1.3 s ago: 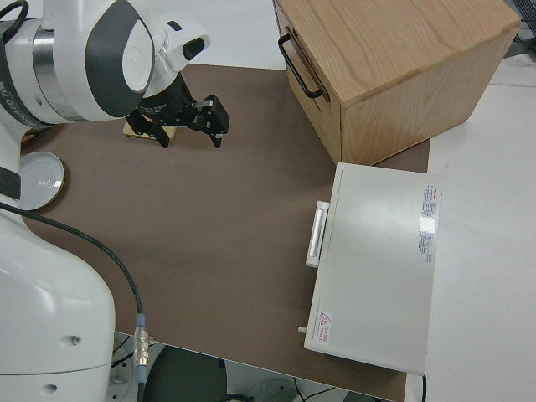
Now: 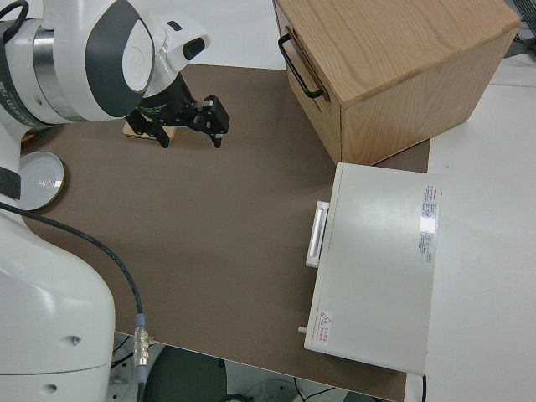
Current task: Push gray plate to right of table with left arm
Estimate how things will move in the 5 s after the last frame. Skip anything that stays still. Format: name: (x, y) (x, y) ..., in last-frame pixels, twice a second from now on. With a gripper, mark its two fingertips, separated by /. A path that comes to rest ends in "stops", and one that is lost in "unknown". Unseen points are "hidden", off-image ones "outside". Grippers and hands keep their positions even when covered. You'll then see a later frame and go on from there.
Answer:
gray plate: (35, 181) (35, 181) (35, 181) (35, 181) (35, 181) (35, 181) (35, 182) (34, 184) (52, 188) (74, 193) (90, 196)
left gripper: outside outside outside outside (11, 175)/(5, 179) (14, 176)/(7, 181) (14, 179)/(9, 182) (13, 181)/(11, 183) (31, 186)/(28, 188) (54, 192)/(50, 193) (69, 195)/(66, 197)

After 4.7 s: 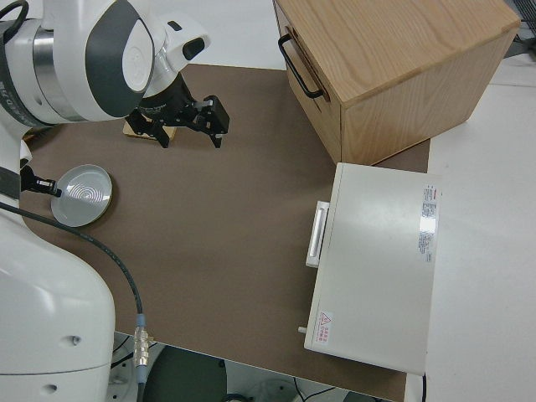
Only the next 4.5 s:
gray plate: (81, 195) (94, 197) (141, 203) (172, 210) (194, 217) (200, 219) stops
left gripper: (61, 193)/(58, 195) (73, 196)/(70, 197) (117, 204)/(114, 205) (147, 211)/(144, 213) (169, 218)/(165, 220) (178, 219)/(168, 223) (158, 209)/(143, 215) (102, 187)/(86, 194) (46, 164)/(29, 172) outside

